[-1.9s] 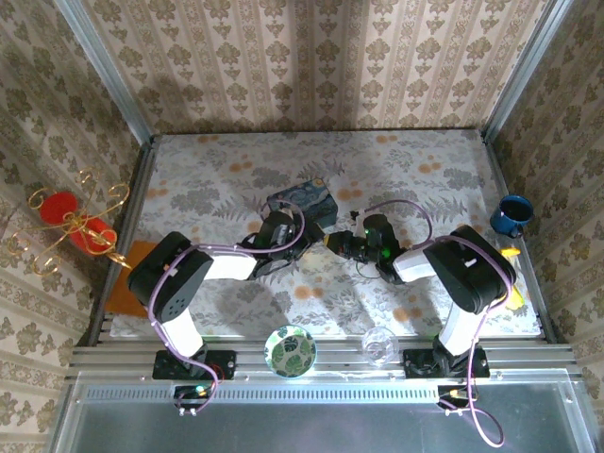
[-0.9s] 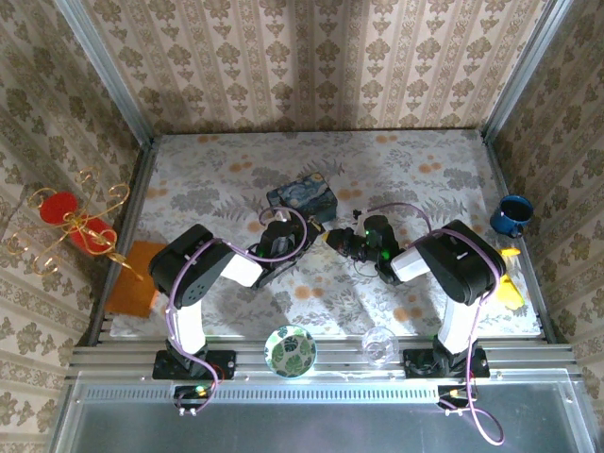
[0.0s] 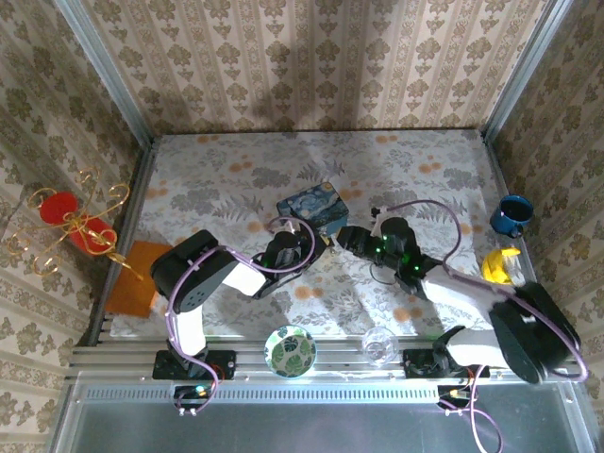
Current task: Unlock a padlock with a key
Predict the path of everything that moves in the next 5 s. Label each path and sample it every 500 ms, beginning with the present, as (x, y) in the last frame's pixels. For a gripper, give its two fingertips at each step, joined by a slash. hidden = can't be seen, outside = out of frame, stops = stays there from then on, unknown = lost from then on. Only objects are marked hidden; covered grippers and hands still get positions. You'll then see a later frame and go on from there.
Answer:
robot's right gripper: (338, 232)/(347, 236) (358, 259)/(366, 258) (335, 258)/(342, 255) (324, 259)/(333, 254) (328, 257)/(336, 253) (327, 256)/(333, 253) (328, 252)/(328, 252) (329, 250)/(329, 250) (328, 247)/(328, 247) (329, 245)/(329, 245) (335, 236)/(337, 239)

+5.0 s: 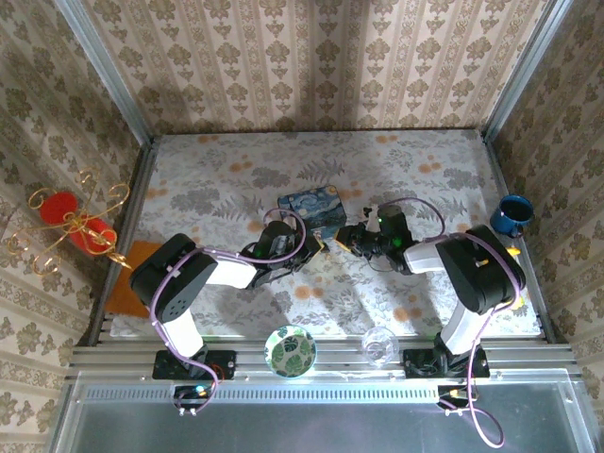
small padlock: (325, 248) (325, 249) (324, 249) (324, 249) (323, 249) (318, 249) (315, 247) (316, 247) (314, 248) (311, 248) (309, 248)
robot's left gripper: (319, 244)/(319, 244) (318, 246)/(318, 245) (318, 245)/(319, 244) (317, 247)/(319, 243) (317, 248)/(320, 242) (294, 240)/(314, 221) (254, 223)/(283, 208) (248, 220)/(279, 210) stops
robot's right gripper: (335, 236)/(337, 239) (337, 236)/(343, 240) (328, 241)/(336, 245) (321, 238)/(330, 243) (319, 235)/(326, 240) (319, 243)/(326, 247) (319, 244)/(326, 247) (317, 242)/(324, 245) (316, 243)/(323, 245) (313, 241)/(319, 243) (309, 243)/(317, 244)

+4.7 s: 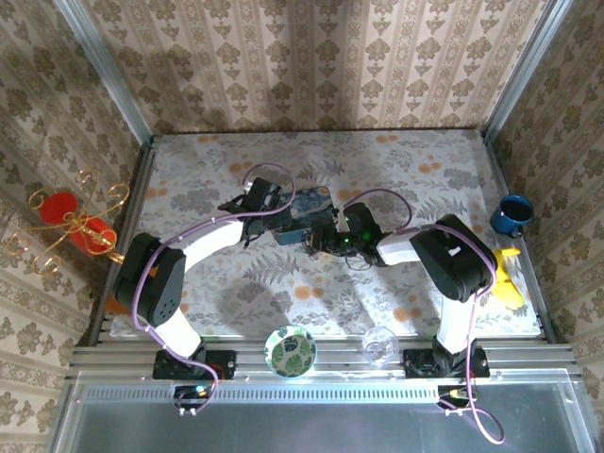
small padlock: (310, 248) (308, 248) (307, 247) hidden hidden hidden hidden (317, 244) (318, 243) (319, 239) (322, 235)
robot's right gripper: (312, 242)/(318, 244) (307, 244)/(317, 245) (312, 251)/(325, 251) (300, 254)/(320, 252) (300, 256)/(319, 253) (309, 254)/(319, 252) (314, 253)/(317, 252) (315, 251)/(318, 251) (317, 246)/(320, 246) (314, 243)/(315, 243) (318, 234)/(319, 235)

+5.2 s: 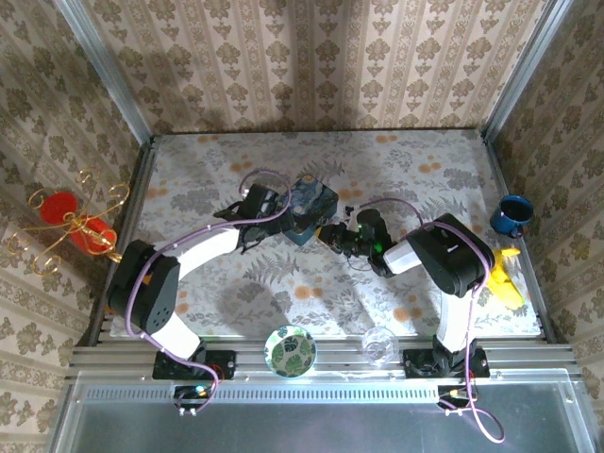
blue Starry Night tin box: (304, 210) (304, 212) (303, 213) (303, 214) (302, 216) (304, 218) (307, 218) (311, 220) (294, 238) stops
small padlock: (323, 233) (319, 237) (317, 239) (316, 241) (319, 240) (325, 234) (331, 229) (339, 228) (325, 243) (325, 243) hidden
robot's left gripper: (250, 229)/(280, 216) (258, 187)/(290, 176) (284, 174)/(315, 174) (292, 181)/(323, 182) (297, 184)/(323, 184) (296, 183)/(319, 182) (294, 183)/(313, 181) (292, 188)/(316, 183) (271, 205)/(304, 201) (256, 239)/(292, 238) (280, 250)/(315, 257)
robot's right gripper: (318, 233)/(319, 234) (313, 237)/(314, 238) (311, 240)/(313, 241) (310, 242)/(312, 243) (314, 241)/(316, 242) (320, 237)/(322, 238) (329, 229)/(331, 230) (335, 231)/(337, 233) (321, 248)/(322, 249) stops

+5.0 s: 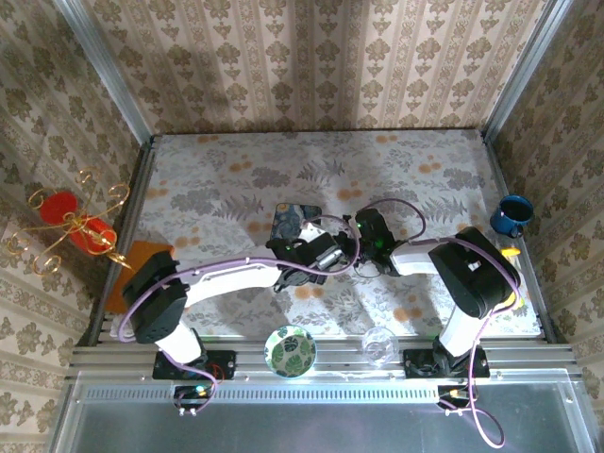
blue Starry Night tin box: (295, 236) (305, 226) (307, 228) (308, 227) (308, 226) stops
robot's left gripper: (280, 250)/(315, 257) (253, 250)/(286, 255) (253, 240)/(289, 239) (265, 240)/(300, 239) (258, 236)/(292, 234) stops
robot's right gripper: (320, 248)/(322, 249) (324, 249)/(326, 250) (328, 255)/(330, 256) (333, 252)/(338, 254) (330, 246)/(340, 250) (321, 244)/(332, 248) (321, 247)/(333, 250) (330, 253)/(333, 254) (333, 251)/(333, 251) (332, 248)/(332, 248) (329, 246)/(329, 246)

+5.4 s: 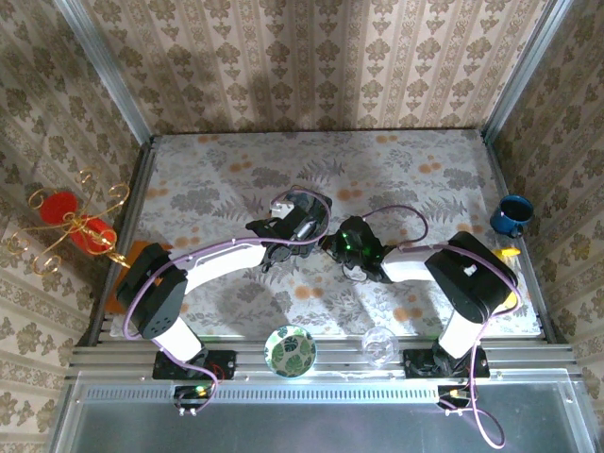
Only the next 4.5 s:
blue Starry Night tin box: (302, 223) (301, 223) (300, 223) (294, 223) (288, 224) (290, 221) (297, 217) (303, 214) stops
small padlock: (323, 243) (323, 242) (325, 237) (340, 236) (355, 236) (366, 240) (374, 246) (380, 250) (374, 241) (369, 232)
robot's left gripper: (259, 237)/(293, 233) (260, 237)/(294, 233) (262, 237)/(296, 233) (261, 238)/(295, 234) (237, 241)/(268, 234) (228, 246)/(258, 227) (249, 237)/(272, 219) (269, 201)/(292, 186) (244, 203)/(269, 187) (210, 229)/(239, 213)
robot's right gripper: (327, 242)/(327, 242) (326, 240)/(326, 240) (328, 235)/(328, 235) (329, 227)/(329, 227) (353, 236)/(353, 236) (380, 244)/(380, 244) (381, 251)/(381, 251) (385, 254)/(385, 254) (381, 249)/(382, 249) (373, 234)/(373, 234)

